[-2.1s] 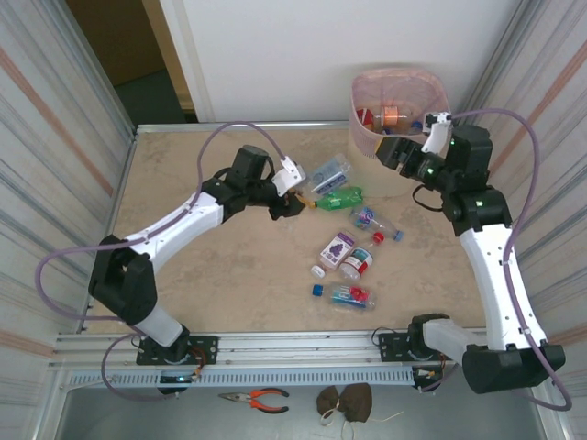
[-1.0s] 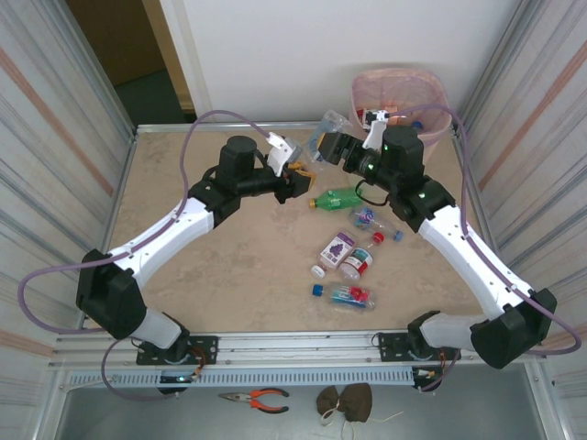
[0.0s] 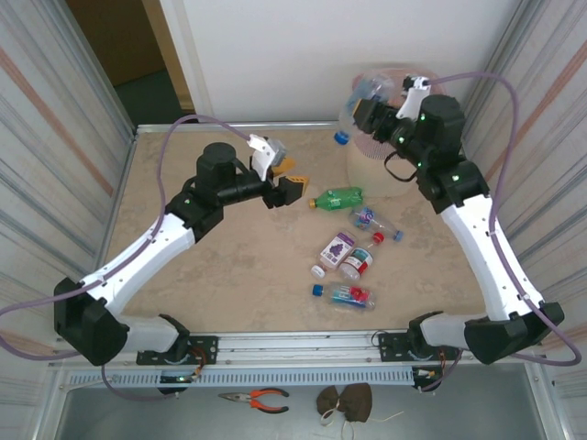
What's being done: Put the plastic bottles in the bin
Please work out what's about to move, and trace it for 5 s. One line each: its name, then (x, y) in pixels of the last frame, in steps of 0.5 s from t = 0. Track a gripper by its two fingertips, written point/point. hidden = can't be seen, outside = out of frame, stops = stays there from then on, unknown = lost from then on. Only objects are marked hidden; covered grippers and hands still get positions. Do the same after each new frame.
clear bottle with pale blue label: (363, 107) (406, 87) (408, 96) (405, 102) (402, 110) (402, 119) stops
robot's left gripper: (295, 165)/(308, 182) (292, 168)/(305, 185) (288, 169)/(301, 185) (291, 168)/(303, 181) (291, 167)/(303, 180) (290, 168)/(302, 181) (311, 207)/(319, 223) (319, 248)/(327, 266) (314, 258)/(327, 276) (301, 249)/(315, 263) (318, 238)/(330, 258)
robot's right gripper: (361, 103)/(377, 107) (402, 84)/(421, 83) (395, 99)/(411, 85) (393, 96)/(405, 78) (386, 106)/(402, 82) (393, 92)/(412, 81) (408, 113)/(430, 111) (417, 145)/(440, 145) (419, 158)/(442, 159) (419, 161)/(441, 161) (418, 163)/(441, 164)

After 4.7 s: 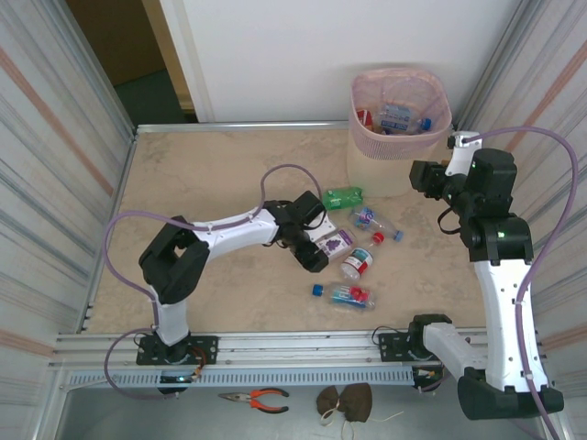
bottle with purple grape label: (332, 247) (331, 247) (331, 247) (322, 217) (317, 199) (313, 180) (310, 179) (306, 178) (337, 146) (376, 108) (396, 92)
robot's left gripper: (307, 248)/(321, 265) (320, 241)/(332, 261) (319, 245)/(327, 261) (309, 220)/(319, 235) (312, 192)/(317, 213) (308, 185)/(307, 213) (307, 186)/(303, 216) (299, 185)/(296, 221) (275, 188)/(282, 227) (274, 195)/(282, 232) (284, 196)/(293, 230)
robot's right gripper: (419, 163)/(441, 164) (418, 164)/(440, 164) (417, 165)/(440, 165) (404, 163)/(425, 162) (369, 165)/(387, 153) (332, 196)/(341, 161) (308, 202)/(310, 169) (302, 198)/(305, 171) (352, 118)/(370, 106) (396, 75)/(418, 77) (379, 94)/(398, 97)

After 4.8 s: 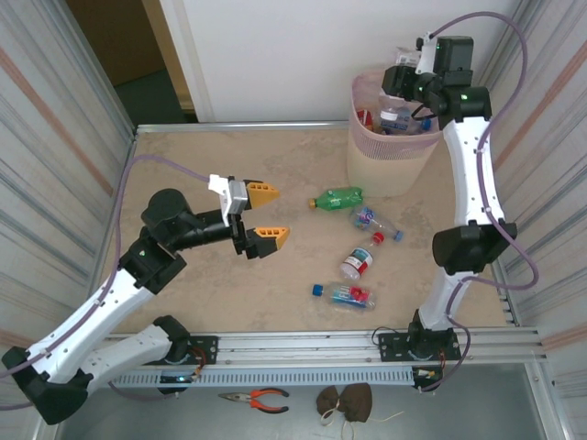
bottle with purple grape label: (399, 85) (392, 102) (386, 113) (384, 117) (383, 121) stops
blue-capped bottle with red flower label: (345, 295) (345, 295) (345, 295) (345, 295) (345, 295) (345, 295) (345, 295) (347, 292) (347, 282) (338, 244) (329, 206)
robot's left gripper: (280, 196)/(289, 231) (285, 199)/(295, 231) (286, 200)/(295, 231) (288, 204)/(298, 232) (298, 230)/(305, 256) (318, 274)/(315, 302) (319, 279)/(315, 304) (320, 287)/(318, 299) (320, 280)/(318, 290) (309, 239)/(311, 249) (309, 219)/(313, 228)
robot's right gripper: (389, 78)/(410, 81) (370, 112)/(388, 115) (364, 115)/(385, 118) (377, 100)/(399, 102) (388, 116)/(412, 120) (400, 149)/(424, 153) (404, 163)/(428, 167) (404, 163)/(428, 168) (407, 164)/(430, 169) (392, 165)/(411, 171) (344, 167)/(363, 171)

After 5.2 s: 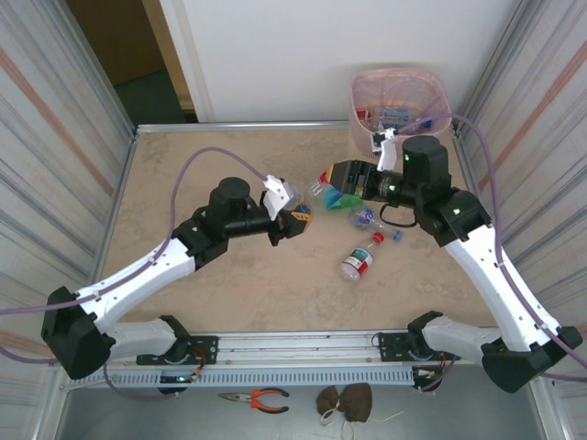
blue-capped bottle with red flower label: (326, 191) (354, 158) (382, 125) (414, 101) (407, 114) (405, 121) stops
robot's left gripper: (308, 210)/(312, 218) (304, 203)/(313, 218) (287, 198)/(300, 219) (281, 199)/(295, 221) (276, 202)/(290, 222) (271, 200)/(286, 220) (270, 201)/(285, 221) (270, 205)/(284, 225) (281, 214)/(293, 230) (312, 226)/(326, 243) (336, 237)/(354, 258)
robot's right gripper: (330, 172)/(347, 175) (327, 168)/(340, 171) (386, 111)/(401, 117) (413, 85)/(431, 88) (400, 115)/(419, 116) (394, 116)/(420, 118) (401, 97)/(416, 98) (394, 107)/(405, 108) (399, 107)/(411, 108) (423, 120)/(437, 123) (446, 146)/(463, 150)

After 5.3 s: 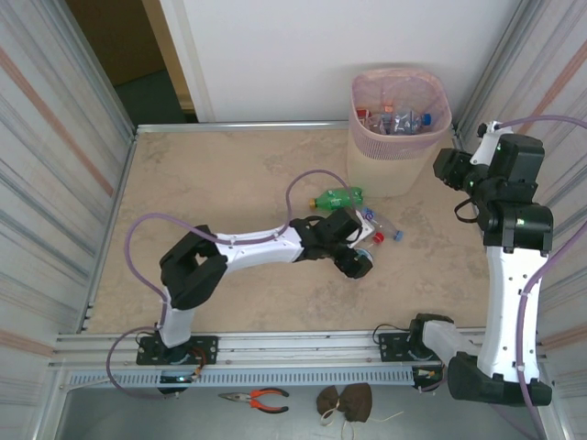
clear bottle with red cap: (360, 258) (361, 256) (357, 252) (358, 227) (358, 216) (356, 213) (362, 186) (400, 101) (402, 80) (393, 81) (390, 91)
robot's left gripper: (346, 245)/(365, 266) (346, 259)/(360, 275) (340, 255)/(352, 270) (341, 233)/(352, 251) (343, 224)/(354, 243) (341, 221)/(353, 240) (323, 209)/(341, 234) (304, 209)/(323, 233) (299, 203)/(319, 226) (297, 201)/(317, 222) (299, 200)/(319, 220)
robot's right gripper: (444, 155)/(462, 160) (442, 163)/(460, 167) (433, 170)/(450, 175) (411, 174)/(424, 183) (374, 183)/(382, 189) (371, 183)/(376, 187) (377, 155)/(384, 159) (428, 75)/(435, 82) (433, 42)/(440, 48) (413, 52)/(419, 59) (416, 54)/(428, 64)

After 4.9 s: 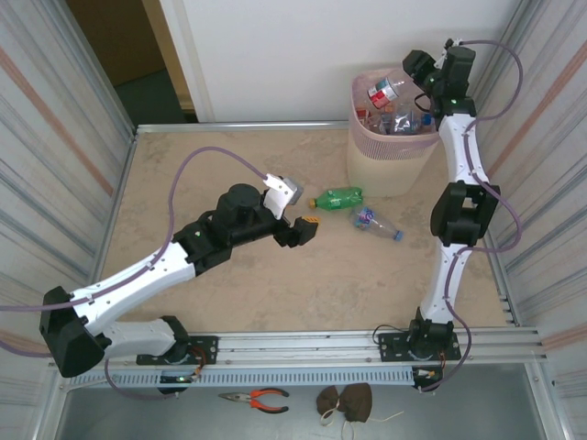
green bottle with yellow cap: (338, 199) (338, 199) (338, 199) (338, 199) (338, 199) (338, 199) (337, 199) (337, 199) (328, 188) (317, 175) (317, 162)
robot's left gripper: (299, 200)/(318, 221) (299, 199)/(319, 219) (297, 199)/(315, 219) (303, 201)/(314, 222) (306, 201)/(311, 223) (311, 190)/(314, 212) (312, 199)/(313, 211) (312, 201)/(313, 209) (296, 193)/(298, 200) (291, 189)/(294, 197) (292, 182)/(295, 191)
robot's right gripper: (411, 57)/(422, 68) (434, 31)/(448, 40) (424, 67)/(437, 74) (435, 106)/(449, 113) (438, 149)/(453, 157) (436, 161)/(453, 169) (436, 166)/(452, 174) (438, 166)/(454, 174) (436, 167)/(451, 175) (411, 157)/(423, 165) (358, 144)/(374, 148)

